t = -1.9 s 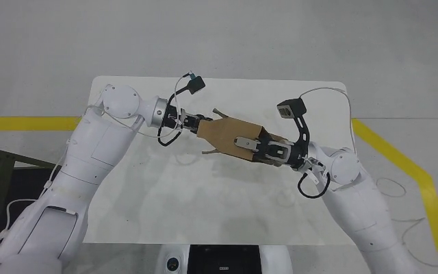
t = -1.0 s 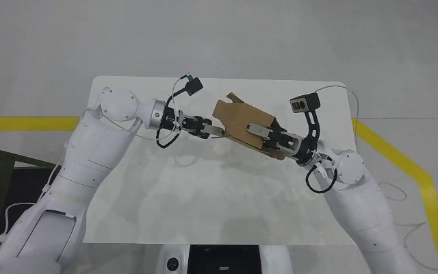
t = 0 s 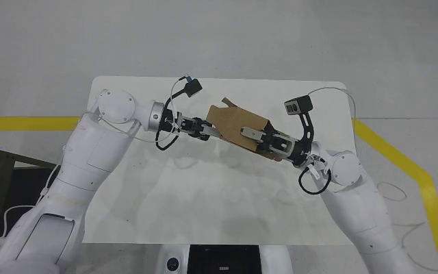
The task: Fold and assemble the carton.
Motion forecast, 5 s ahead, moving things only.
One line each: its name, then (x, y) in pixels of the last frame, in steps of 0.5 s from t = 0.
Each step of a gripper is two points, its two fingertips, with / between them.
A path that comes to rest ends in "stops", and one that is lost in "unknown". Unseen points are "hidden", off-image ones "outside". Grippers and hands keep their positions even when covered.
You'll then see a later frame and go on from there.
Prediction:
brown cardboard carton: (245, 131) (243, 133) (241, 139) (238, 153) (235, 148) (234, 146) (238, 144) (242, 142) (242, 144) (240, 146) (238, 147)
robot's left gripper: (210, 132)/(221, 134) (212, 134)/(223, 136) (209, 127)/(220, 128) (198, 121)/(209, 118) (205, 134)/(216, 132) (206, 133)/(217, 132) (199, 124)/(208, 120) (200, 127)/(211, 126) (199, 133)/(211, 129) (205, 137)/(217, 136) (210, 139)/(220, 139)
robot's right gripper: (241, 130)/(241, 130) (237, 133)/(236, 133) (242, 134)/(241, 134) (230, 155)/(230, 155) (228, 149)/(228, 149) (226, 148)/(226, 148) (243, 133)/(243, 133) (238, 138)/(238, 138) (233, 145)/(233, 145) (228, 147)/(228, 147) (227, 148)/(226, 148)

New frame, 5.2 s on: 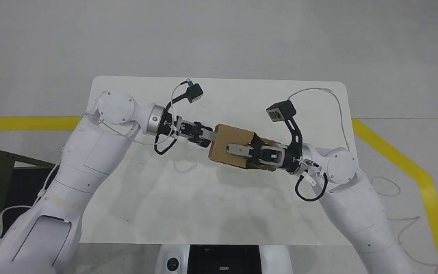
brown cardboard carton: (238, 147) (240, 147) (236, 149) (227, 149) (220, 146) (219, 145) (230, 146) (231, 148) stops
robot's left gripper: (211, 139)/(221, 139) (213, 140)/(224, 139) (200, 125)/(211, 128) (186, 119)/(196, 133) (177, 121)/(188, 133) (177, 121)/(188, 133) (169, 122)/(185, 143) (178, 119)/(191, 151) (196, 124)/(205, 161) (212, 128)/(219, 166) (214, 127)/(223, 164)
robot's right gripper: (226, 148)/(226, 148) (228, 148)/(228, 147) (227, 151)/(227, 151) (211, 148)/(212, 148) (206, 143)/(207, 144) (213, 139)/(216, 142) (226, 137)/(229, 140) (224, 141)/(227, 144) (237, 142)/(240, 145) (247, 145)/(247, 145) (250, 150)/(250, 150)

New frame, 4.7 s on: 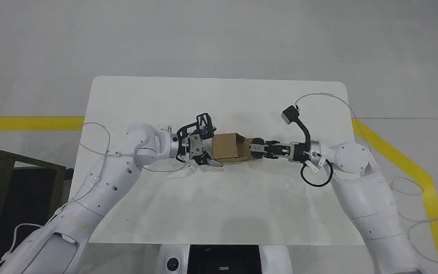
brown cardboard carton: (232, 149) (235, 147) (234, 145) (229, 142) (224, 137) (221, 133) stops
robot's left gripper: (214, 130)/(221, 167) (215, 125)/(224, 162) (217, 123)/(225, 159) (215, 121)/(224, 157) (210, 120)/(220, 155) (200, 117)/(212, 152) (195, 118)/(208, 153) (200, 116)/(212, 151) (203, 118)/(214, 152) stops
robot's right gripper: (249, 147)/(249, 147) (251, 153)/(251, 153) (247, 159)/(247, 159) (235, 151)/(235, 151) (229, 140)/(229, 140) (230, 131)/(230, 131) (233, 132)/(234, 132) (232, 131)/(232, 131) (225, 134)/(226, 134) (220, 137)/(220, 137) (230, 134)/(230, 134)

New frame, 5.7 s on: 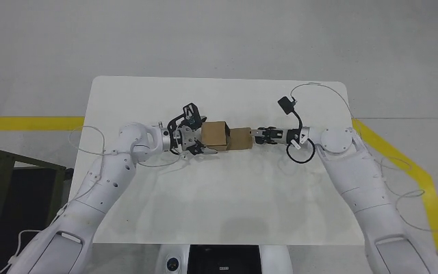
robot's right gripper: (250, 132)/(255, 135) (243, 136)/(249, 139) (234, 137)/(238, 140) (228, 138)/(232, 141) (226, 139)/(228, 141) (228, 139)/(231, 141) (230, 139)/(233, 140) (225, 140)/(229, 141) (228, 139)/(232, 141) (234, 150)/(234, 150) (225, 151)/(225, 151)

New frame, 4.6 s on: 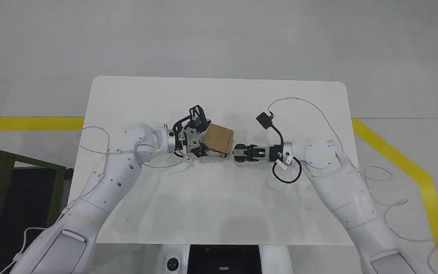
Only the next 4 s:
robot's left gripper: (209, 123)/(220, 157) (210, 124)/(220, 158) (209, 124)/(219, 158) (203, 120)/(215, 154) (173, 96)/(195, 123) (135, 75)/(165, 96) (109, 60)/(146, 80) stops
robot's right gripper: (232, 152)/(232, 152) (224, 150)/(224, 150) (224, 149)/(224, 149) (234, 140)/(234, 140) (275, 119)/(269, 114) (322, 98)/(331, 83) (331, 98)/(358, 81) stops

